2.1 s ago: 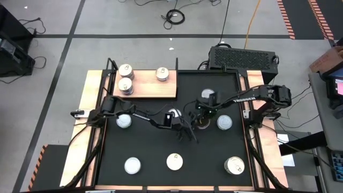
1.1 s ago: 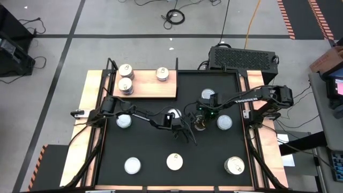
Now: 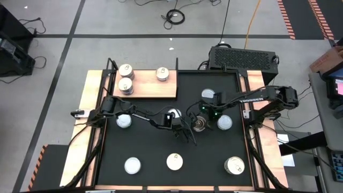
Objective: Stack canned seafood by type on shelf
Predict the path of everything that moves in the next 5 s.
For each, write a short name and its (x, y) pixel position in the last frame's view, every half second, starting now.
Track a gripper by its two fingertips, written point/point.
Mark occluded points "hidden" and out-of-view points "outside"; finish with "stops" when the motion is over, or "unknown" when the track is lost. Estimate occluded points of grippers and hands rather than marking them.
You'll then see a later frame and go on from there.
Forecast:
left gripper: (195, 121)/(190, 136) (196, 120)/(191, 135) (196, 121)/(191, 135) (196, 121)/(192, 135) (196, 121)/(192, 135) (198, 118)/(194, 133) (201, 116)/(197, 131) (203, 115)/(199, 130) (203, 115)/(199, 129) (201, 115)/(198, 129) (195, 111)/(193, 125)
right gripper: (193, 119)/(205, 129) (196, 116)/(209, 129) (196, 117)/(208, 128) (195, 118)/(207, 127) (195, 117)/(206, 125) (201, 105)/(208, 113) (208, 100)/(211, 107) (213, 100)/(215, 107) stops

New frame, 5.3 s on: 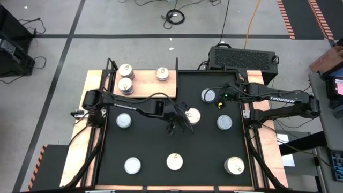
gold pull-tab can: (192, 116) (169, 104) (164, 91) (162, 79) (161, 69) stops
left gripper: (192, 109)/(190, 123) (168, 97)/(167, 111) (162, 85)/(162, 99) (161, 72)/(162, 86) (160, 63)/(162, 76) (160, 64)/(162, 77) (160, 64)/(162, 78) (160, 64)/(162, 78) (160, 68)/(163, 84) (163, 93)/(163, 105) (165, 118)/(163, 127)
right gripper: (213, 100)/(215, 107) (213, 100)/(215, 107) (213, 100)/(215, 107) (212, 100)/(215, 106) (212, 100)/(214, 106) (212, 100)/(214, 106) (212, 100)/(214, 106) (212, 100)/(214, 106) (211, 101)/(214, 108) (210, 108)/(213, 116) (208, 114)/(211, 123)

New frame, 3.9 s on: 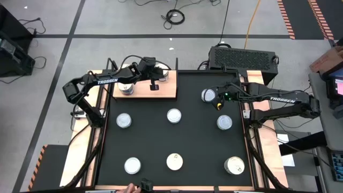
left gripper: (159, 63)/(163, 79) (162, 88)/(163, 101) (165, 113)/(163, 122) (170, 139)/(166, 145) (182, 164)/(178, 172) (207, 173)/(203, 181) (227, 162)/(223, 172) (229, 160)/(224, 172) (229, 158)/(224, 172) (228, 157)/(223, 171) (228, 156)/(222, 170)
right gripper: (212, 100)/(214, 107) (210, 106)/(213, 114) (208, 112)/(212, 122) (209, 122)/(213, 132) (220, 144)/(226, 153) (232, 157)/(239, 166) (239, 155)/(243, 169) (236, 157)/(241, 172) (231, 158)/(237, 173) (229, 157)/(234, 172) (226, 156)/(231, 171)

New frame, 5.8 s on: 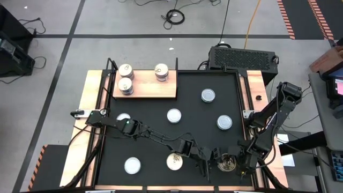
gold pull-tab can: (227, 162) (226, 162) (226, 162) (227, 159) (222, 150) (216, 140) (210, 129) (191, 114) (171, 98) (164, 89) (161, 86)
left gripper: (227, 155)/(222, 170) (227, 155)/(222, 170) (227, 155)/(222, 170) (227, 152)/(222, 166) (223, 143)/(218, 157) (217, 132)/(212, 147) (211, 122)/(206, 136) (190, 107)/(190, 121) (168, 92)/(174, 105) (161, 84)/(169, 95) (157, 80)/(166, 91)
right gripper: (225, 155)/(229, 170) (224, 155)/(228, 170) (224, 155)/(228, 170) (227, 152)/(230, 167) (230, 152)/(233, 166) (233, 151)/(236, 166) (237, 151)/(239, 165) (237, 152)/(239, 164) (238, 152)/(239, 163) (234, 156)/(237, 162) (232, 158)/(236, 162)

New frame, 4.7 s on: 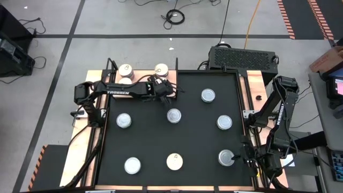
left gripper: (158, 80)/(167, 91) (156, 80)/(166, 92) (156, 81)/(166, 92) (156, 82)/(169, 91) (161, 90)/(174, 99) (173, 115)/(177, 126) (181, 140)/(175, 153) (186, 160)/(179, 169) (192, 189)/(185, 192) outside (154, 168)/(148, 181)
right gripper: (232, 158)/(236, 162) (232, 158)/(236, 162) (232, 158)/(236, 162) (232, 158)/(236, 162) (231, 158)/(236, 162) (230, 158)/(235, 162) (229, 161)/(234, 165) (228, 165)/(232, 170) (223, 169)/(227, 175) (206, 186)/(210, 191) (194, 186)/(198, 191)

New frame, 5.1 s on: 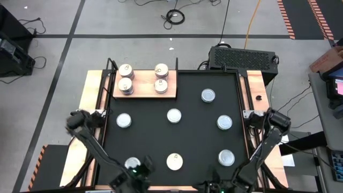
gold pull-tab can: (174, 161) (174, 161) (174, 161) (174, 161) (175, 162) (175, 160) (172, 150) (166, 132) (158, 101) (158, 84) (160, 83)
left gripper: (154, 168)/(148, 181) (158, 168)/(151, 179) (164, 162)/(158, 173) (171, 155)/(165, 168) (175, 154)/(170, 169) (175, 153)/(170, 167) (173, 143)/(167, 157) (167, 124)/(161, 139) (158, 94)/(156, 108) (156, 77)/(158, 91) (159, 76)/(161, 89)
right gripper: (192, 185)/(197, 191) (188, 179)/(192, 185) (185, 176)/(189, 181) (183, 172)/(186, 177) (183, 168)/(186, 174) (183, 166)/(186, 172) (183, 165)/(187, 171) (183, 165)/(187, 170) (184, 163)/(187, 169) (183, 161)/(186, 167) (182, 160)/(186, 166)

